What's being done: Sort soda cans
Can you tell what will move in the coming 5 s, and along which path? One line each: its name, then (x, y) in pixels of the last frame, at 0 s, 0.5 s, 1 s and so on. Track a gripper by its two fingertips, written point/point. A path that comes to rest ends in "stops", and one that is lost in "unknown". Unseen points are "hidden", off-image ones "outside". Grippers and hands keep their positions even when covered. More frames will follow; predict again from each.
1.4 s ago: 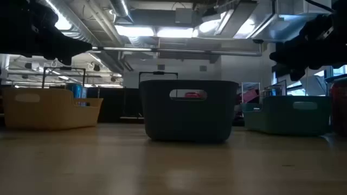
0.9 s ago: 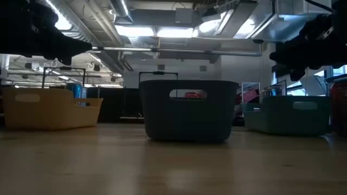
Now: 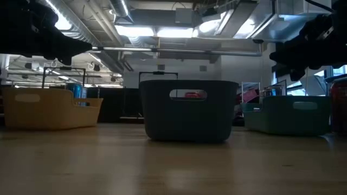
robot's left gripper: (91, 47)/(91, 47) (91, 47)/(91, 47) (92, 32)/(92, 32) (87, 28)/(87, 28) (86, 13)/(86, 13) (85, 2)/(85, 2) outside (101, 5)/(101, 5) (97, 40)/(98, 40) (83, 52)/(93, 53) (88, 53)/(98, 55)

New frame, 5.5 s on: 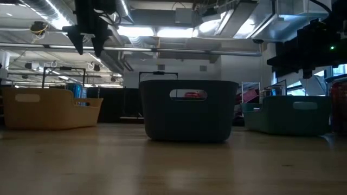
blue soda can: (74, 105) (74, 105) (74, 105) (74, 105) (74, 105) (76, 104) (88, 90) (121, 67) (159, 42) (181, 51) (189, 51)
robot's left gripper: (81, 54)/(97, 57) (71, 66)/(88, 71) (70, 76)/(89, 81) (67, 81)/(84, 89) (67, 88)/(84, 96) (71, 89)/(81, 94) (81, 78)/(90, 82) (115, 54)/(123, 54) (150, 34)/(156, 27) (172, 45)/(177, 38) (182, 46)/(186, 37)
robot's right gripper: (267, 64)/(267, 64) (267, 64)/(267, 64) (267, 64)/(267, 64) (267, 64)/(267, 64) (267, 64)/(267, 64) (267, 64)/(267, 64) (267, 53)/(267, 53) (267, 53)/(267, 53) (263, 49)/(263, 49) (250, 49)/(250, 50) (231, 53)/(231, 53)

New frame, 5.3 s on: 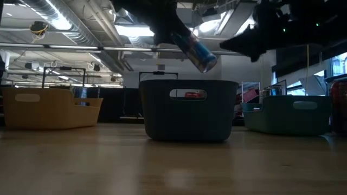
blue soda can: (195, 50) (196, 42) (189, 41) (184, 64) (178, 87) (171, 99) stops
robot's left gripper: (184, 43)/(187, 35) (191, 33)/(194, 22) (194, 28)/(197, 16) (181, 59)/(185, 52) (177, 75)/(183, 69) (173, 84)/(177, 80) (172, 86)/(176, 82) (172, 76)/(177, 70) (165, 53)/(171, 44) (151, 42)/(160, 37) (124, 55)/(138, 56)
robot's right gripper: (218, 45)/(218, 45) (210, 59)/(210, 60) (209, 50)/(209, 50) (212, 50)/(212, 50) (212, 53)/(212, 53) (213, 56)/(213, 56) (213, 57)/(213, 57) (213, 57)/(213, 57) (213, 57)/(213, 57) (213, 57)/(213, 57) (214, 60)/(214, 60)

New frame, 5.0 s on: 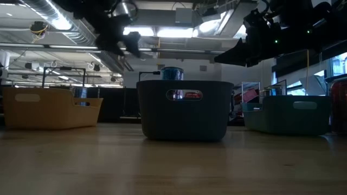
robot's left gripper: (124, 55)/(138, 56) (116, 67)/(129, 70) (95, 52)/(111, 55) (85, 68)/(99, 74) (82, 77)/(93, 85) (78, 82)/(87, 92) (77, 84)/(86, 95) (78, 86)/(86, 97) (76, 89)/(82, 100) (74, 92)/(80, 101) (73, 91)/(80, 98)
robot's right gripper: (214, 60)/(214, 60) (214, 63)/(214, 63) (214, 63)/(214, 63) (215, 65)/(215, 65) (215, 68)/(216, 68) stops

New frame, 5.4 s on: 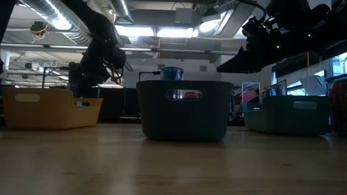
silver soda can: (76, 105) (75, 105) (87, 93) (117, 70) (153, 51) (183, 37) (192, 28) (193, 20) (188, 25) (182, 43) (172, 65)
robot's left gripper: (71, 91)/(77, 97) (69, 90)/(72, 94) (83, 78)/(85, 82) (110, 58)/(114, 60) (144, 44)/(148, 43) (170, 34)/(173, 28) (184, 20)/(186, 13) (192, 10)/(195, 1) (191, 5)/outside (186, 38)/(186, 26) (181, 56)/(181, 47)
robot's right gripper: (216, 70)/(216, 70) (216, 70)/(216, 70) (217, 59)/(217, 59) (225, 43)/(225, 43) (226, 34)/(226, 34) (221, 21)/(221, 21) (211, 38)/(211, 38) (210, 37)/(210, 37) (238, 28)/(238, 28) (241, 43)/(241, 43) (241, 50)/(241, 50)

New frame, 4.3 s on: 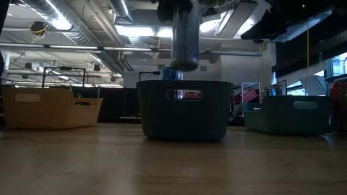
silver soda can: (186, 34) (176, 56) (164, 66) (164, 79) (163, 94) stops
dark gray plastic basket: (185, 111) (185, 111) (185, 111) (185, 111) (174, 110) stops
robot's left gripper: (188, 25)/(189, 11) (184, 55)/(184, 46) (166, 42)/(167, 32) (165, 62)/(169, 54) (164, 76)/(166, 72) (161, 78)/(164, 73) (162, 47)/(163, 36) (159, 34)/(161, 25) (162, 37)/(163, 30) stops
robot's right gripper: (241, 38)/(241, 38) (242, 49)/(242, 49) (241, 48)/(241, 48) (241, 48)/(241, 48) (241, 48)/(241, 48) (241, 48)/(241, 48) (240, 46)/(240, 46) (275, 43)/(276, 49) (290, 49)/(296, 55) (258, 71)/(268, 69) (263, 89)/(266, 85)

